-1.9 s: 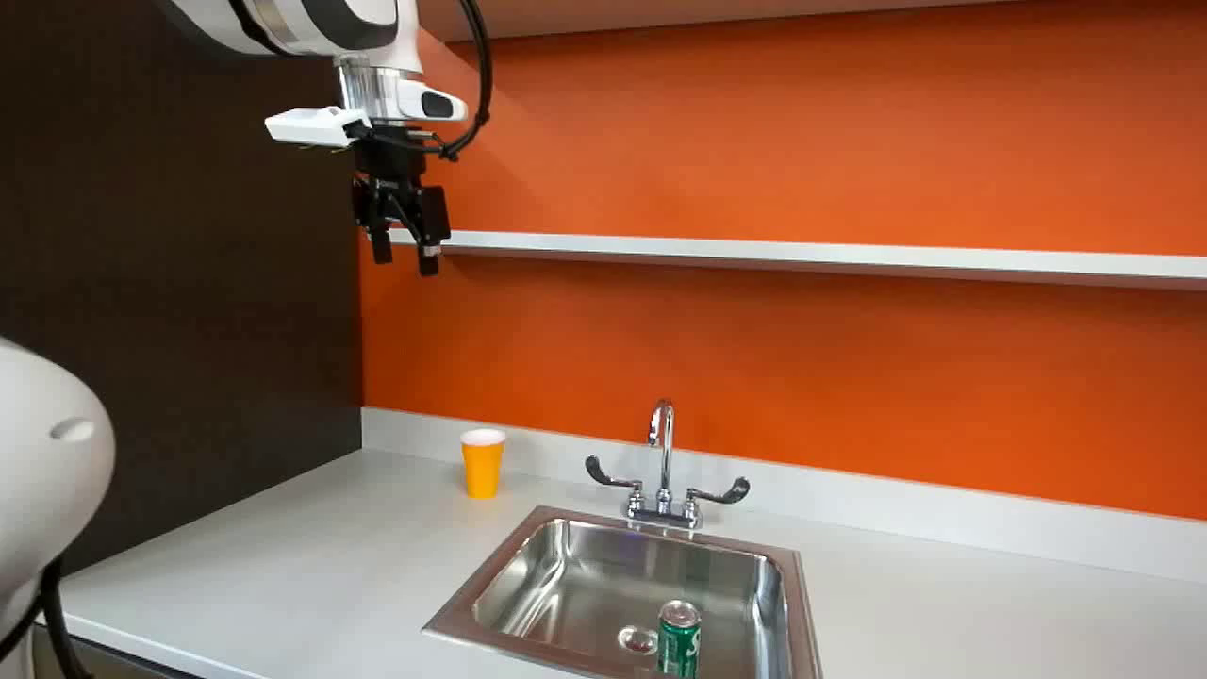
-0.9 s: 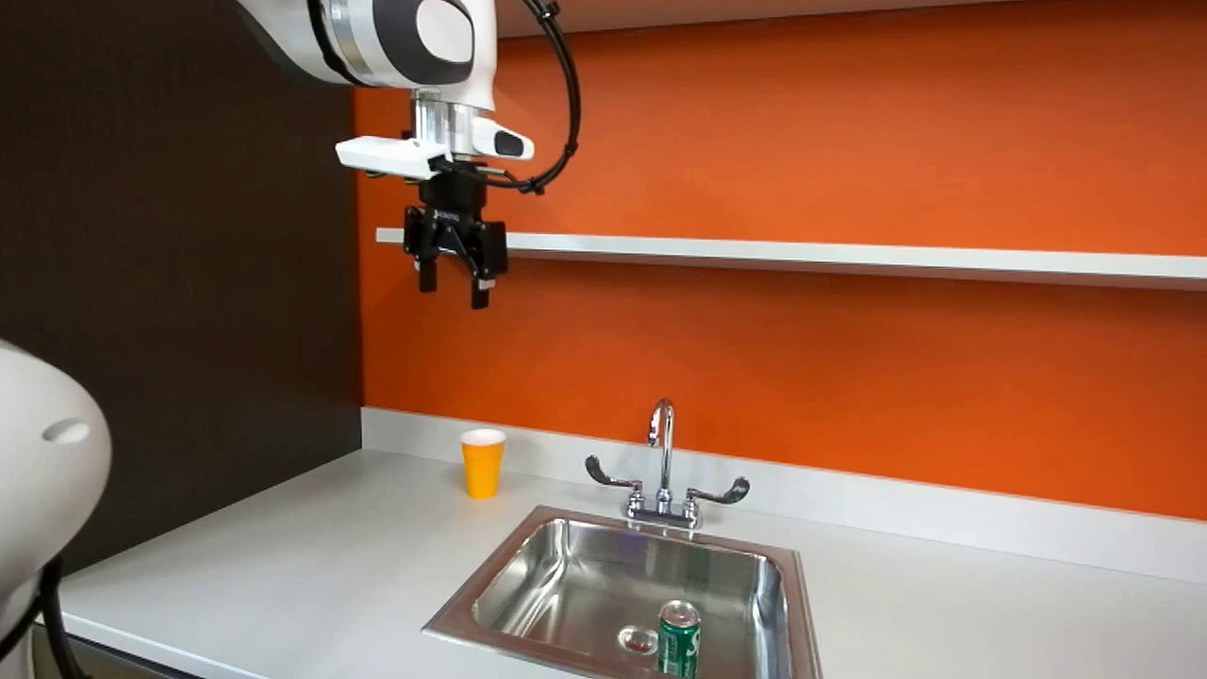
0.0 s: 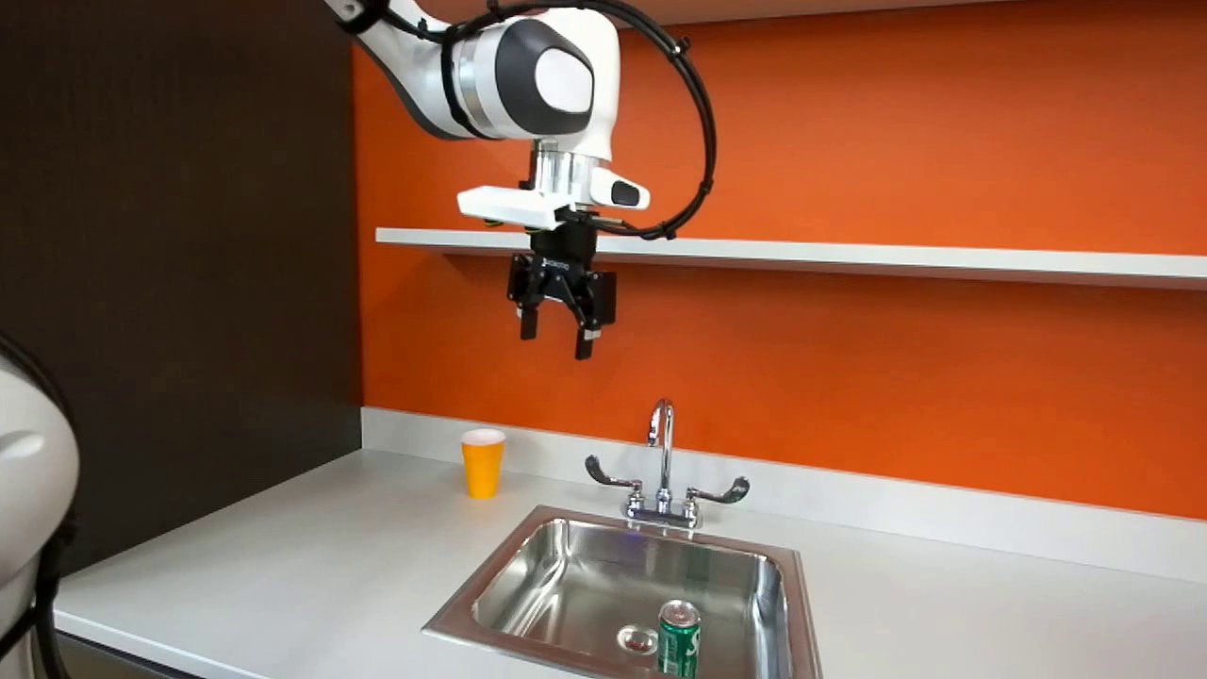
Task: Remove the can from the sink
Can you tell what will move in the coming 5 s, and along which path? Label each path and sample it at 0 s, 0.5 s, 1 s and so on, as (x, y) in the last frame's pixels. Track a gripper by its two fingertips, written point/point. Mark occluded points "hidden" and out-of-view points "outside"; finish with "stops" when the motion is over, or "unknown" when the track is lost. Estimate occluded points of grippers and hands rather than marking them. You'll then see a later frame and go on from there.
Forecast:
gripper: (584, 358)/(530, 341) (637, 397)/(583, 379) (674, 446)/(619, 426) (690, 494)/(637, 470) (699, 535)/(649, 505) (706, 568)/(656, 536) (701, 596)/(652, 564) (704, 614)/(653, 583) (707, 627)/(656, 596) (707, 640)/(656, 609) (705, 644)/(655, 614)

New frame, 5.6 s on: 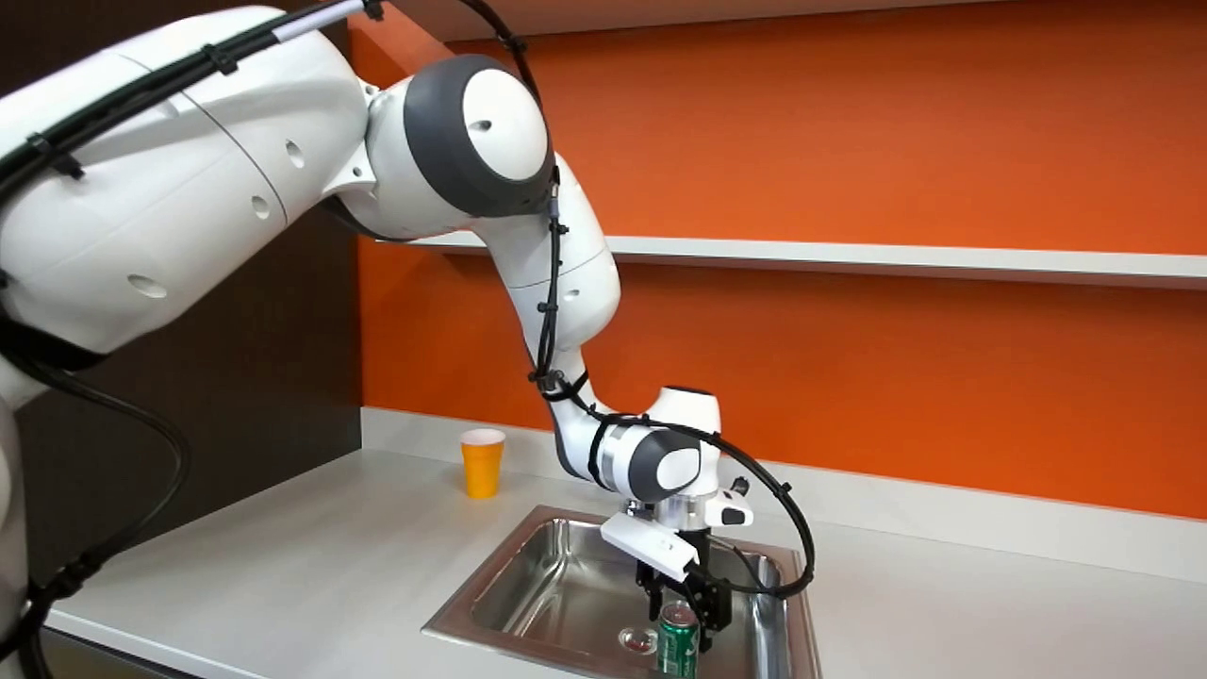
green soda can: (679, 641) (676, 621) (673, 602) (652, 574) (626, 549) (571, 533) (514, 518) (456, 520) (430, 533) (424, 543) (424, 543)
gripper: (705, 649)/(657, 622) (696, 645)/(662, 626) (692, 604)/(660, 588) (679, 564)/(647, 550) (650, 548)/(617, 534) (606, 520)/(572, 510) (534, 514)/(499, 507) (476, 512)/(440, 507) (451, 522)/(413, 519) (447, 533)/(408, 531) (456, 525)/(399, 522)

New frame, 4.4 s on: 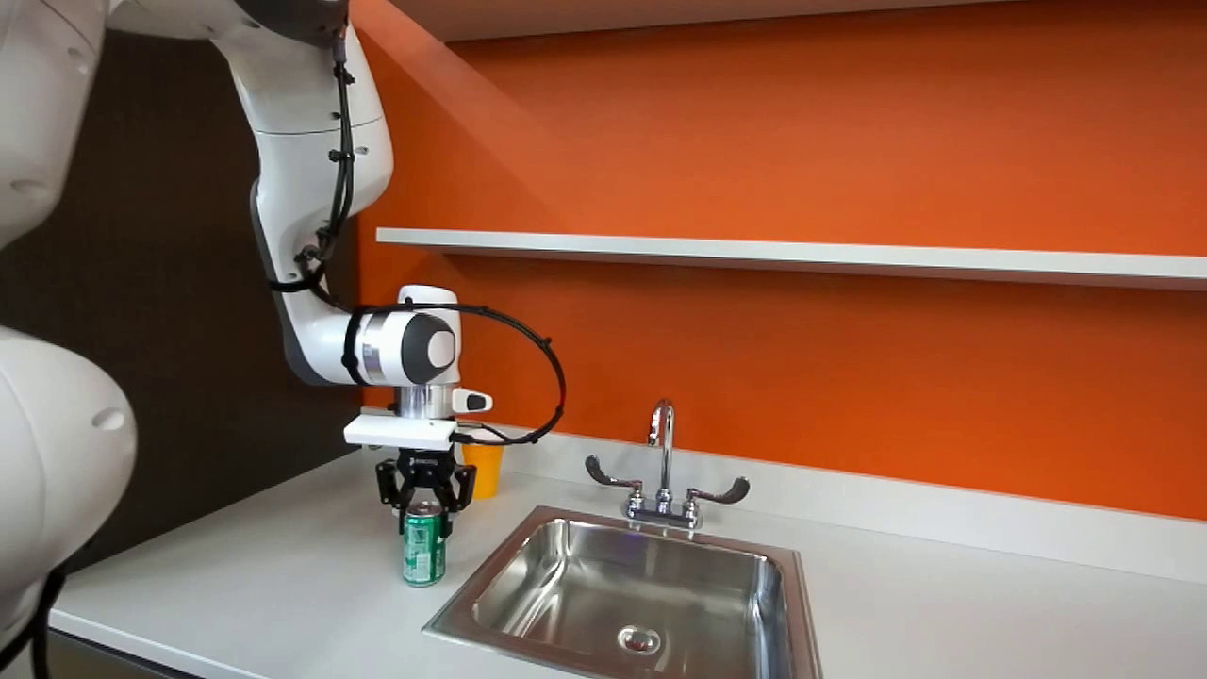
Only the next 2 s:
gripper: (447, 533)/(408, 531) (455, 529)/(400, 526) (454, 493)/(398, 490) (443, 458)/(387, 454) (428, 425)/(370, 422)

